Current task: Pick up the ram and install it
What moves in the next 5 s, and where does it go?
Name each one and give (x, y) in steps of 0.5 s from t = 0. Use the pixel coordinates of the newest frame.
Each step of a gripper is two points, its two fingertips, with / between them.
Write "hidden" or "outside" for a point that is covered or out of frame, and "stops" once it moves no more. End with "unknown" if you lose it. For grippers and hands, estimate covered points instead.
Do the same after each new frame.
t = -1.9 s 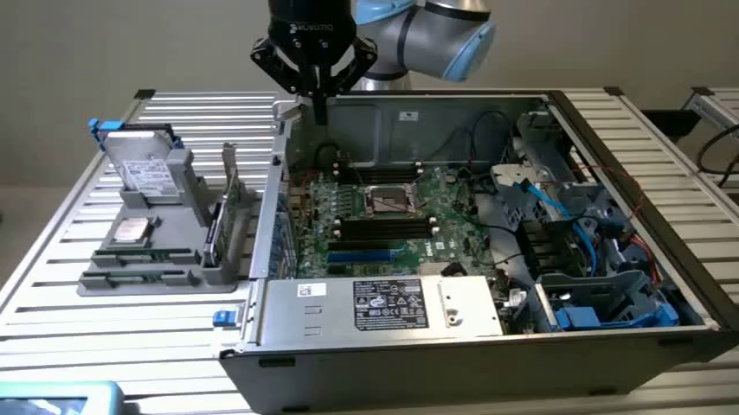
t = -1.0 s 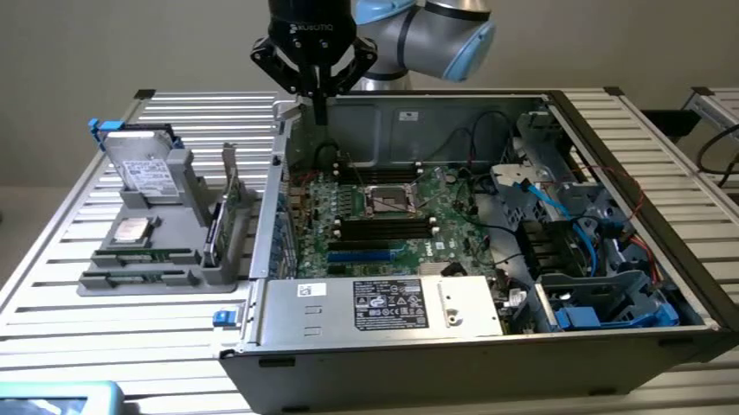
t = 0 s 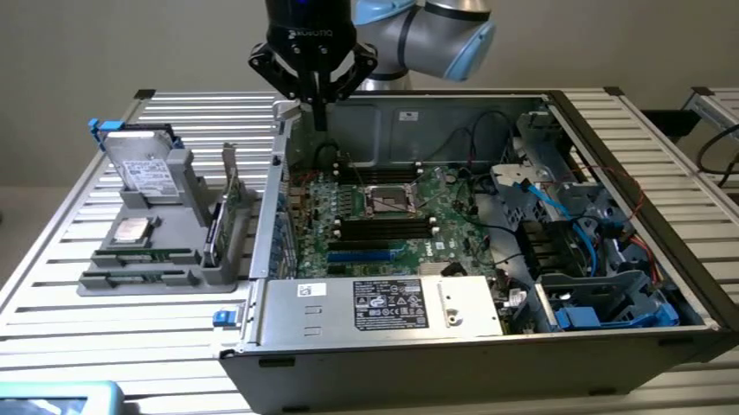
gripper: (320, 127)/(320, 127) (318, 132)/(318, 132) (304, 134)/(303, 134) (291, 136)/(290, 136) (276, 140)/(275, 140) (261, 147)/(261, 147) (248, 155)/(247, 155) (231, 161)/(231, 161) (214, 167)/(213, 167) (194, 170)/(193, 170) (177, 174)/(176, 174)

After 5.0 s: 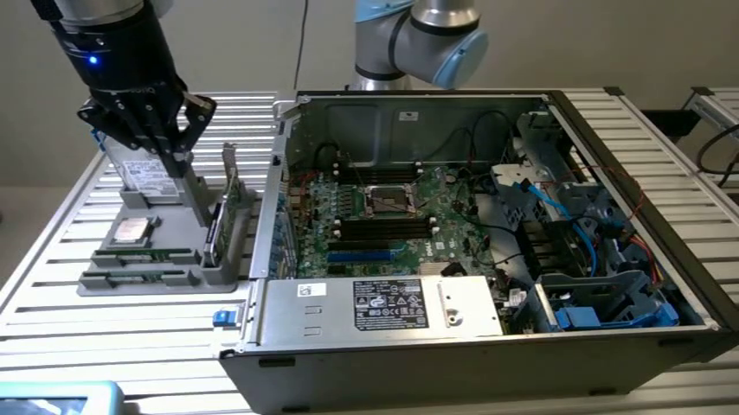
gripper: (177, 174)/(176, 174) (161, 180)/(161, 180) (146, 186)/(146, 186) (136, 190)/(135, 190) (125, 193)/(125, 193) (115, 196)/(114, 196) (109, 200)/(109, 200) (109, 204)/(109, 204) stops

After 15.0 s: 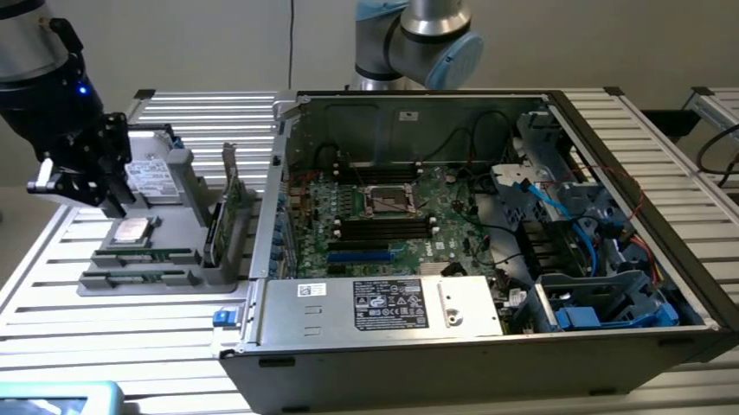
gripper: (125, 205)/(118, 215) (127, 205)/(117, 221) (127, 208)/(118, 224) (130, 213)/(121, 229) (133, 218)/(124, 234) (135, 225)/(126, 242) (137, 230)/(129, 247) (138, 239)/(130, 256) (141, 245)/(133, 262) (144, 250)/(136, 266) (145, 255)/(137, 271)

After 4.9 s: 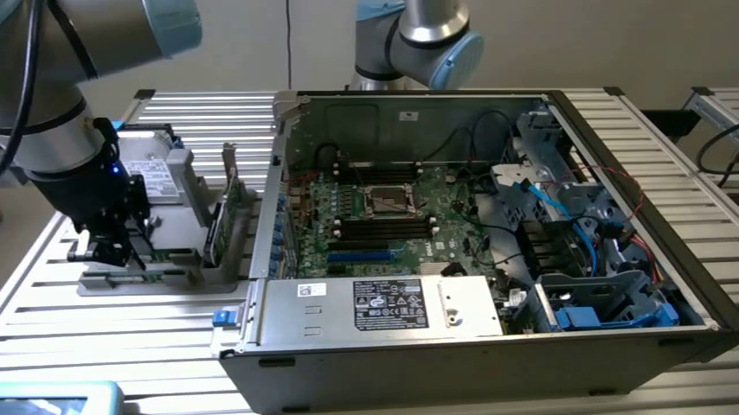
green RAM stick: (140, 278) (140, 278) (140, 278) (140, 278) (140, 278) (140, 278) (138, 276) (131, 265) (121, 254) (113, 243) (117, 231)
gripper: (145, 254)/(137, 270) (147, 258)/(139, 274) (149, 262)/(142, 278) (150, 264)/(143, 281) (151, 266)/(144, 283) (150, 271)/(146, 280) (147, 272)/(146, 274) (140, 263)/(140, 264) (133, 252)/(133, 254) (127, 242)/(127, 243) (133, 230)/(132, 232)

